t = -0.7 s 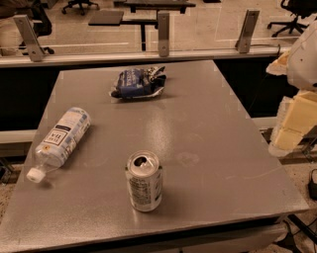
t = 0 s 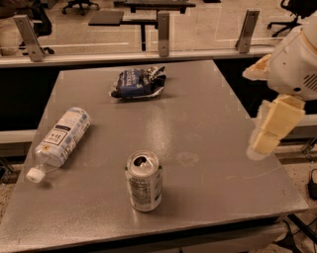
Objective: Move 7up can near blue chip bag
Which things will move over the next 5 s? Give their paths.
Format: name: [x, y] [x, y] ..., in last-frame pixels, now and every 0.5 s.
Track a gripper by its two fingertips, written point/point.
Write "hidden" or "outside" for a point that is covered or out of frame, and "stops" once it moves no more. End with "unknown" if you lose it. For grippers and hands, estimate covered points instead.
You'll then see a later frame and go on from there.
silver 7up can: [144, 181] [144, 181] [144, 181] [144, 181] [144, 181] [144, 181] [144, 175] [143, 148] [138, 119] [134, 97] [134, 91]
robot gripper with yellow fingers: [255, 155]/[245, 75] [223, 171]/[210, 87] [199, 187]/[183, 100] [177, 203]/[160, 113] [156, 218]/[137, 126] [146, 203]/[133, 141] [142, 187]/[133, 150] [139, 156]/[133, 123] [133, 124]/[131, 97] [128, 99]/[129, 78] [129, 90]/[129, 73]

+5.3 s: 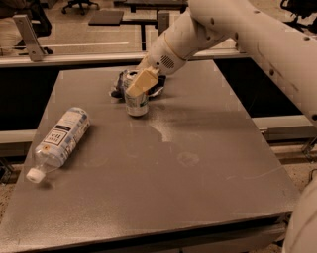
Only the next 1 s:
robot gripper with yellow fingers: [130, 93]/[131, 75] [132, 97]/[136, 72] [132, 107]/[143, 61]

